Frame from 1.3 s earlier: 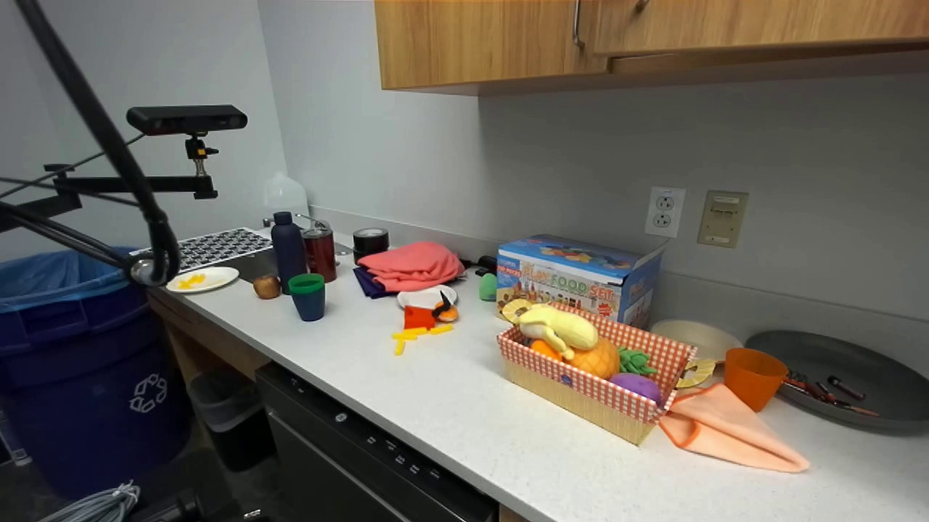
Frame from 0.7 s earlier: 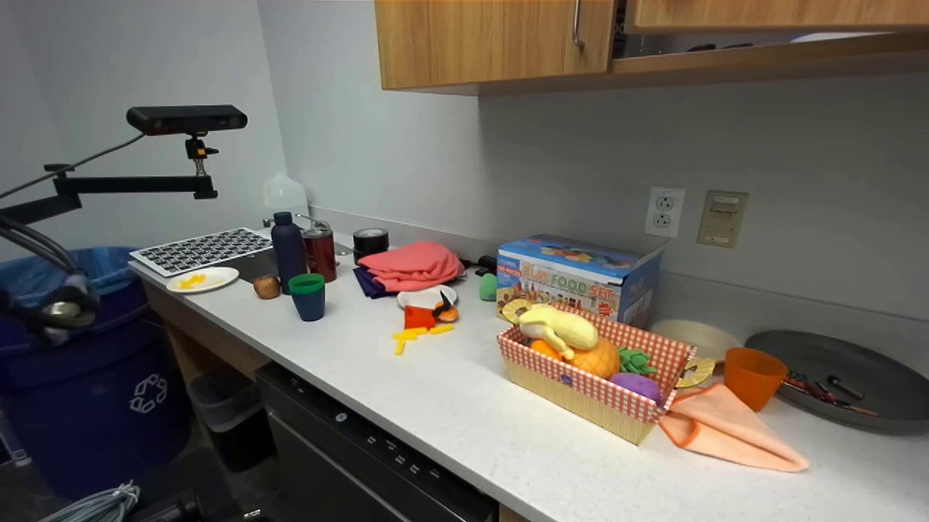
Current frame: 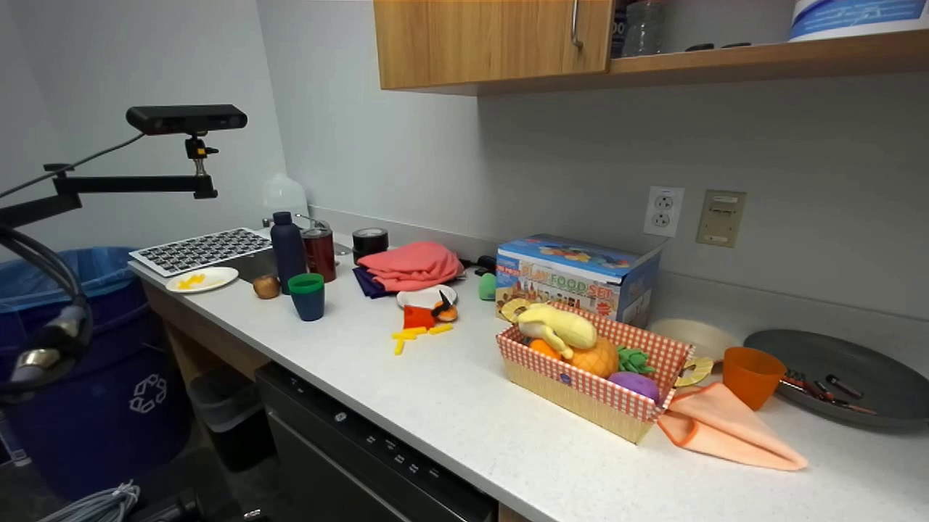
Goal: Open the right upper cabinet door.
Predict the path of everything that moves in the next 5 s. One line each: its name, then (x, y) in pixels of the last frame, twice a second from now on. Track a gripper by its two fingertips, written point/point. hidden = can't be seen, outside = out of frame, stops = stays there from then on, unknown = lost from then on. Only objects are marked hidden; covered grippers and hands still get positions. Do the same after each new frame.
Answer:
gripper: outside outside outside/(800, 155) outside/(748, 96) outside outside outside outside outside stops

